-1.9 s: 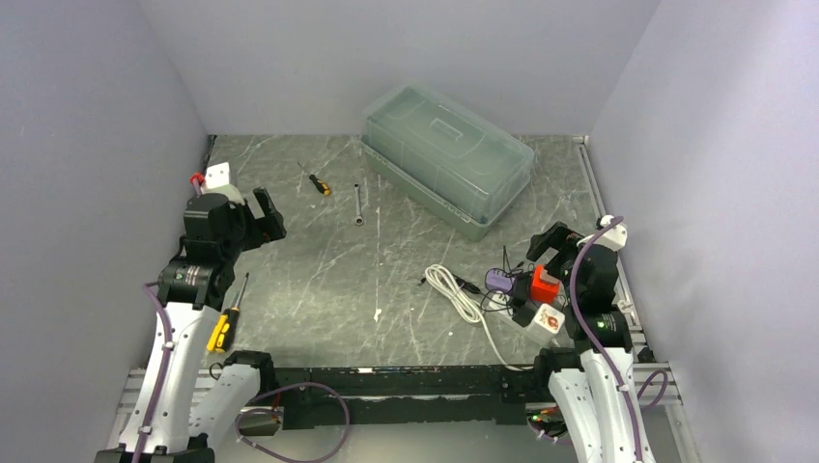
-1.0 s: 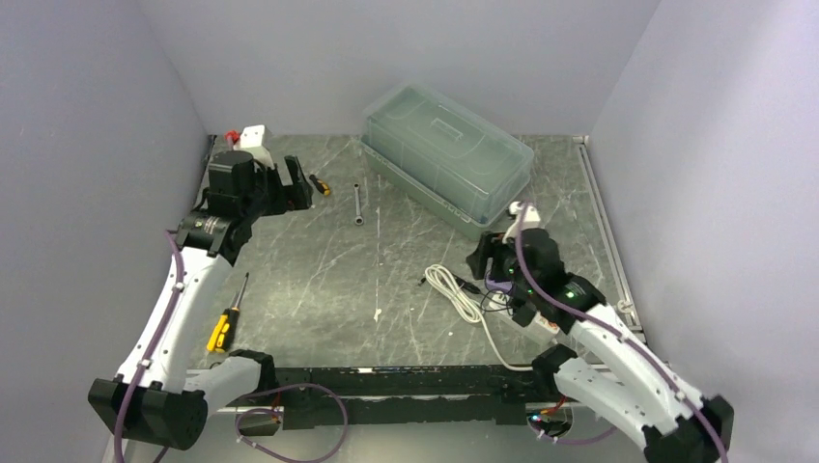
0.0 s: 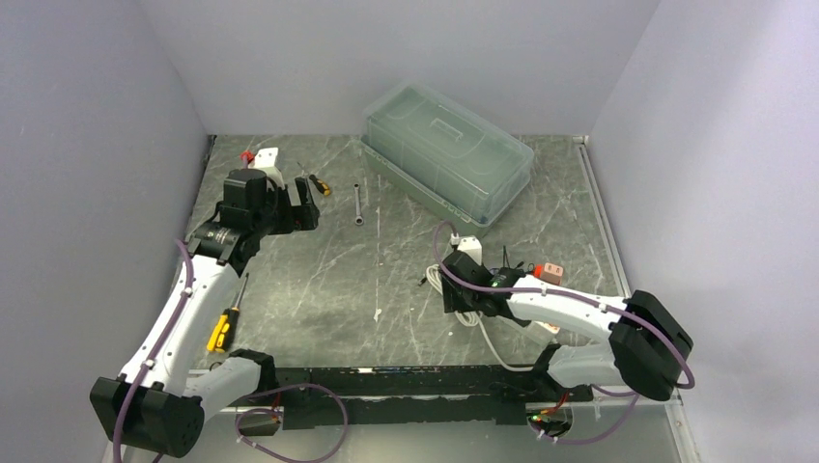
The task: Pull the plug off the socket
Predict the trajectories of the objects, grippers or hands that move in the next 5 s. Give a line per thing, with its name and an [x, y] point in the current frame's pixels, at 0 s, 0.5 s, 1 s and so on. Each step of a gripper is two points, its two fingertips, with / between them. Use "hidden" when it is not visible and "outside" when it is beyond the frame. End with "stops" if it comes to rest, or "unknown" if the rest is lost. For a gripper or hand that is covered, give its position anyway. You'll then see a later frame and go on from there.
white power strip: [537, 321] [526, 321] [497, 320] [490, 320] [490, 320] [490, 320] [490, 320] [490, 320] [452, 309] [428, 302] [410, 297]
bundled white power cord: [461, 303] [427, 313] [360, 293] [343, 287] [343, 287] [343, 287] [343, 287] [343, 286] [302, 267] [282, 253] [271, 241]
black plug adapter: [523, 312] [517, 311] hidden hidden hidden [494, 306] [494, 306] [494, 306] [453, 298] [429, 291] [411, 286]
white cube plug with orange sticker: [548, 320] [533, 328] [488, 322] [476, 320] [476, 320] [476, 320] [476, 320] [476, 320] [432, 300] [406, 289] [388, 282]
robot's left gripper: [280, 214]/[318, 211] [277, 214]/[315, 210] [255, 215]/[295, 207] [250, 219]/[290, 209] [287, 250]/[323, 243] [301, 267]/[333, 260] [311, 273]/[337, 267] [322, 269]/[330, 267] [282, 249]/[282, 249] [254, 235]/[255, 235] [238, 223]/[254, 216]
robot's right gripper: [447, 302]/[466, 299] [428, 307]/[429, 307] [330, 281]/[332, 280] [350, 270]/[382, 258] [446, 260]/[482, 260] [467, 263]/[503, 267] [468, 267]/[504, 271] [467, 270]/[502, 274] [463, 274]/[498, 277] [455, 282]/[488, 283] [444, 294]/[470, 294]

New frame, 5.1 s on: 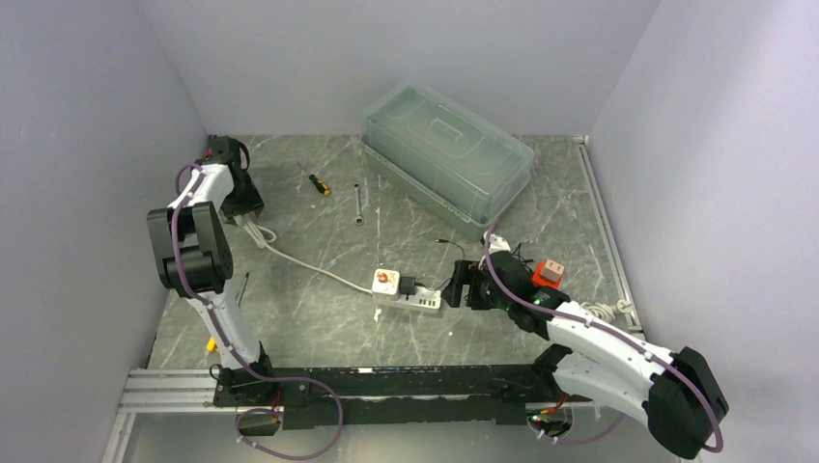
white power strip: [407, 297] [406, 297] [393, 299] [359, 300] [353, 301] [353, 301] [355, 295] [370, 285] [385, 279] stops
bundled white power cord: [269, 239] [266, 238] [262, 243] [243, 251] [239, 252] [239, 252] [239, 252] [249, 239] [261, 227] stops
black plug adapter: [408, 285] [408, 285] [397, 288] [363, 291] [357, 292] [357, 292] [359, 288] [373, 281] [388, 278] stops
white cube plug with orange sticker: [385, 281] [385, 281] [375, 281] [341, 280] [335, 280] [335, 280] [338, 275] [356, 263] [375, 255] stops
robot's left gripper: [237, 223]/[256, 215] [229, 210]/[262, 196] [266, 214]/[302, 205] [280, 232]/[315, 226] [278, 233]/[314, 226] [281, 233]/[317, 226] [282, 233]/[317, 226] [305, 234]/[338, 229] [338, 243]/[365, 239] [352, 256]/[373, 252] [358, 260]/[374, 257]
robot's right gripper: [443, 293]/[469, 294] [429, 294]/[450, 294] [414, 310]/[429, 308] [373, 321]/[387, 315] [370, 302]/[391, 287] [350, 301]/[366, 279] [356, 290]/[362, 282] [378, 280]/[386, 275] [383, 274]/[391, 269] stops

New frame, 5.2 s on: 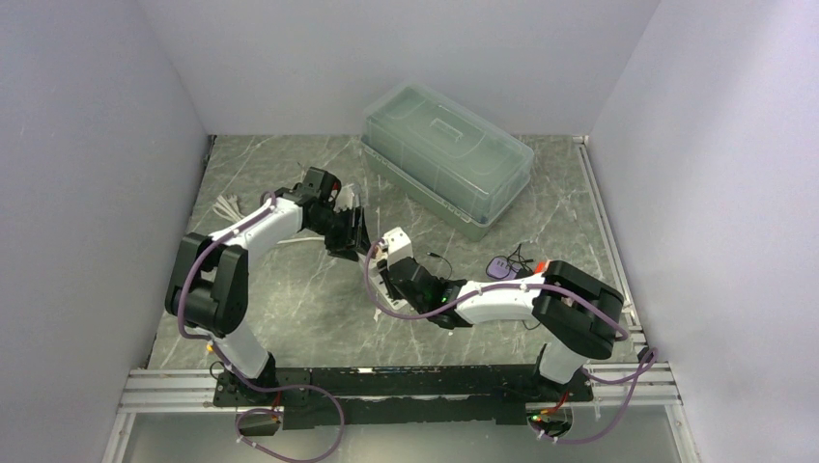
black plug adapter: [388, 278] hidden hidden hidden hidden hidden hidden hidden [431, 246] [420, 246] [412, 246]
robot's left gripper: [360, 259]/[374, 256] [363, 259]/[376, 257] [364, 259]/[378, 257] [366, 258]/[379, 256] [367, 259]/[381, 257] [368, 258]/[382, 257] [370, 258]/[383, 257] [369, 258]/[383, 257] [355, 252]/[381, 254] [335, 230]/[368, 235] [327, 229]/[361, 234]
robot's right gripper: [385, 274]/[393, 269] [386, 275]/[394, 270] [387, 274]/[395, 269] [389, 274]/[397, 269] [388, 276]/[396, 271] [392, 274]/[400, 269] [390, 275]/[398, 270] [390, 273]/[398, 268] [416, 240]/[425, 236] [409, 233]/[417, 229] [413, 241]/[422, 237]

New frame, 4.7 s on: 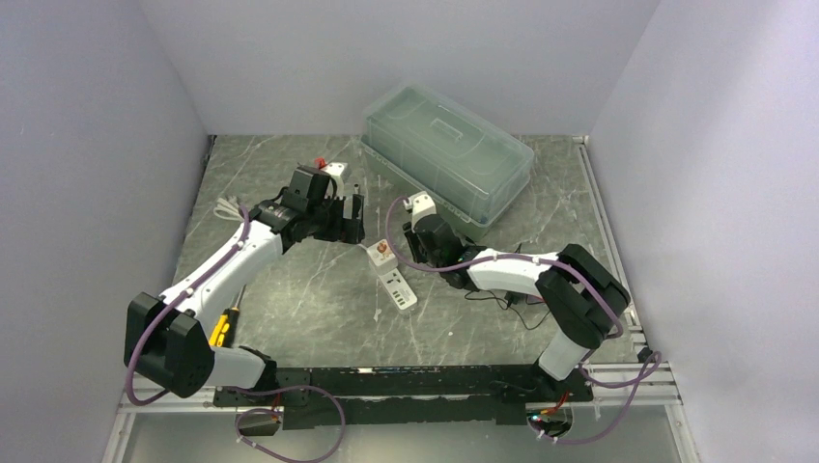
robot's left gripper: [330, 230]/[364, 234] [327, 230]/[361, 234] [326, 231]/[360, 236] [322, 230]/[357, 235] [308, 233]/[344, 234] [309, 238]/[344, 238] [310, 238]/[345, 238] [316, 244]/[351, 244] [338, 261]/[367, 255] [352, 255]/[369, 248] [362, 254]/[378, 245]
robot's right gripper: [411, 242]/[419, 238] [414, 240]/[427, 235] [407, 241]/[436, 231] [404, 243]/[434, 229] [388, 260]/[415, 240] [369, 262]/[398, 241] [368, 264]/[395, 246] [372, 261]/[391, 249] [375, 263]/[395, 252] stops

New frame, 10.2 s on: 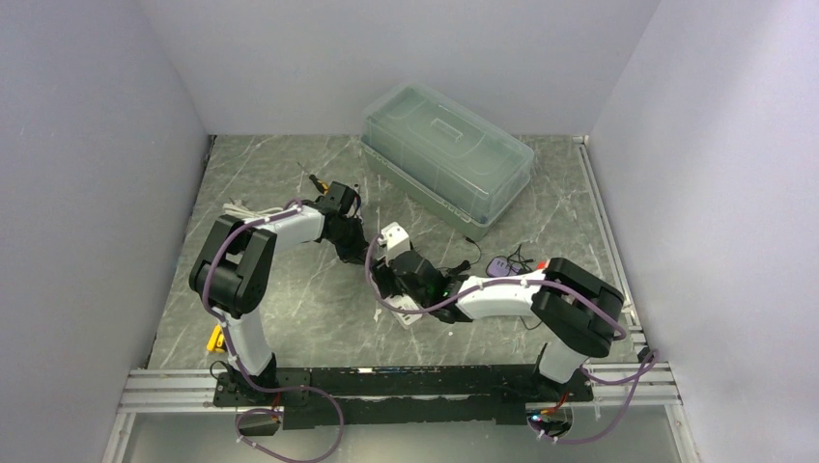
white power strip: [398, 297] [389, 297] [386, 293] [365, 272] [343, 260] stops
bundled white power cord: [271, 220] [271, 220] [270, 220] [256, 216] [227, 210] stops
robot's left gripper: [371, 262]/[371, 262] [369, 260]/[369, 260] [363, 256]/[363, 256] [339, 243]/[339, 243] [308, 232]/[308, 232] [295, 238]/[317, 220] [283, 215]/[311, 199] [334, 218]/[366, 222] [334, 222]/[366, 229] stops
robot's right gripper: [373, 276]/[392, 264] [363, 278]/[381, 263] [375, 271]/[394, 257] [412, 241]/[434, 235] [415, 244]/[437, 238] [407, 245]/[440, 236] [418, 224]/[455, 218] [458, 263]/[492, 271] [467, 292]/[498, 309] [477, 294]/[497, 308] [492, 295]/[493, 296]

